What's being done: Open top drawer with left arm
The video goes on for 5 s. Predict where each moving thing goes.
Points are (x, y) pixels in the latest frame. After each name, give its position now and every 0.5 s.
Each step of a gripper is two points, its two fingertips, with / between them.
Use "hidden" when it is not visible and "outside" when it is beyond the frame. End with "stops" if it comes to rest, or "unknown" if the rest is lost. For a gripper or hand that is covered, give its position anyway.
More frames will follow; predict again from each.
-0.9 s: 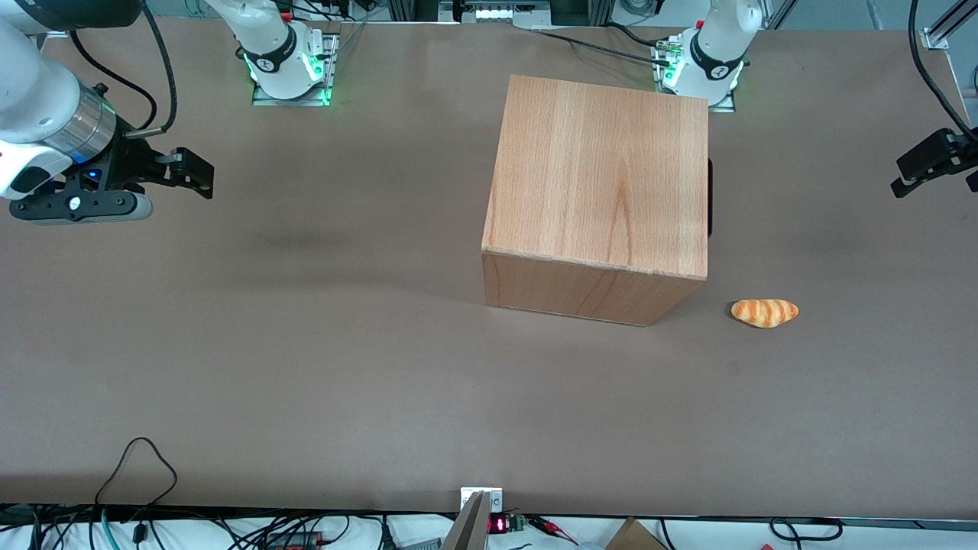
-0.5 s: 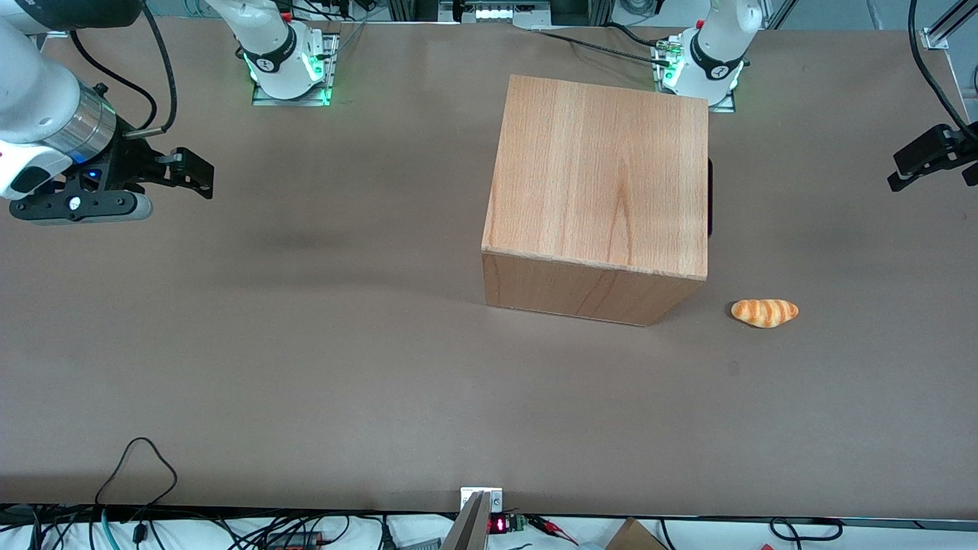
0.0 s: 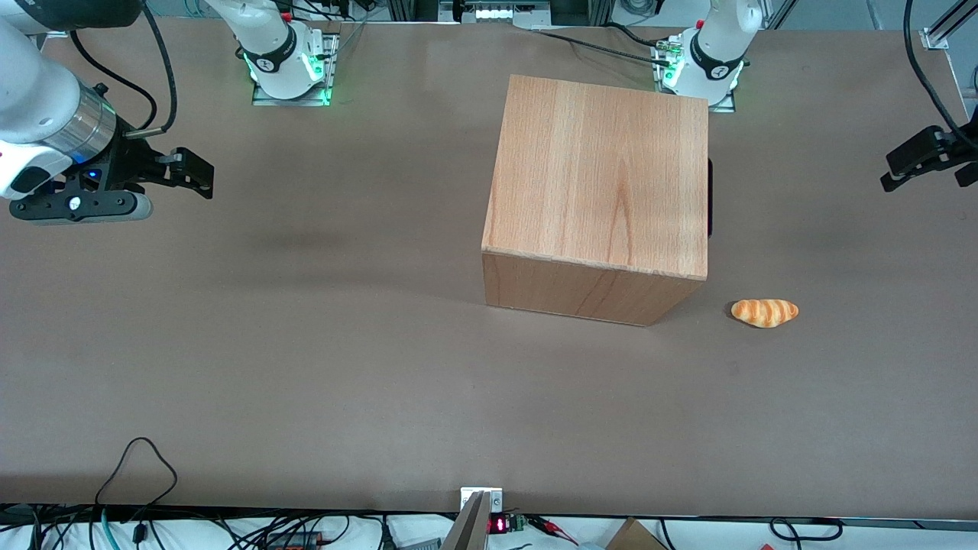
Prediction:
wooden top drawer: (633, 205) (633, 205) (633, 205) (633, 205) (633, 205) (633, 205) (633, 205) (645, 206) (668, 208) (704, 212) (738, 214)
right gripper: (885, 185)/(960, 180) (826, 195)/(889, 197) (762, 210)/(813, 215) (743, 210)/(780, 215) (726, 210)/(748, 214) (709, 209)/(716, 214) (707, 209)/(712, 213) (720, 214)/(724, 218) (743, 220)/(746, 225) (781, 225)/(784, 229) (818, 229)/(821, 233)

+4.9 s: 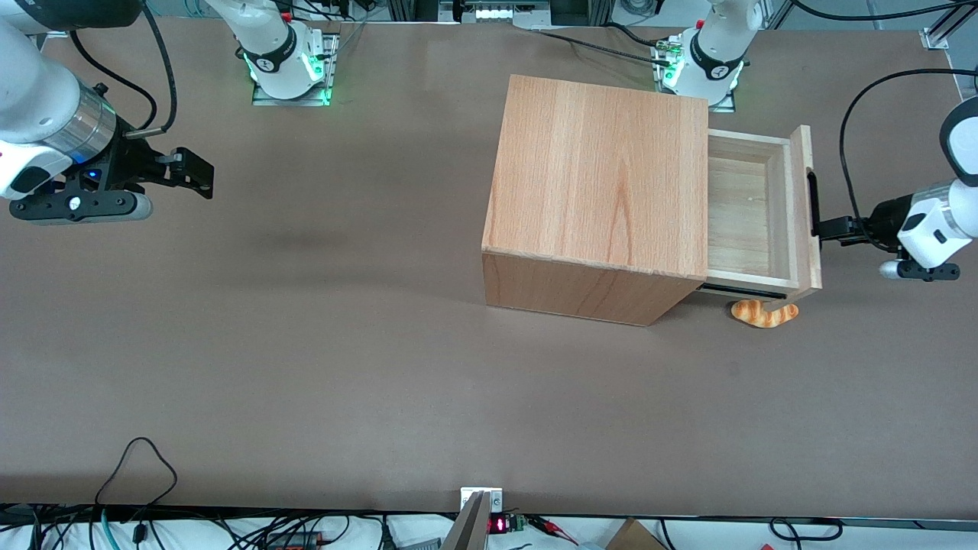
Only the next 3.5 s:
wooden top drawer: (735, 214) (761, 216) (769, 217) stops
right gripper: (814, 229)/(818, 232) (842, 232)/(845, 235) (870, 233)/(899, 237) (914, 230)/(958, 234) (913, 216)/(972, 222) (901, 193)/(971, 201) (891, 180)/(963, 186) (876, 175)/(949, 178)

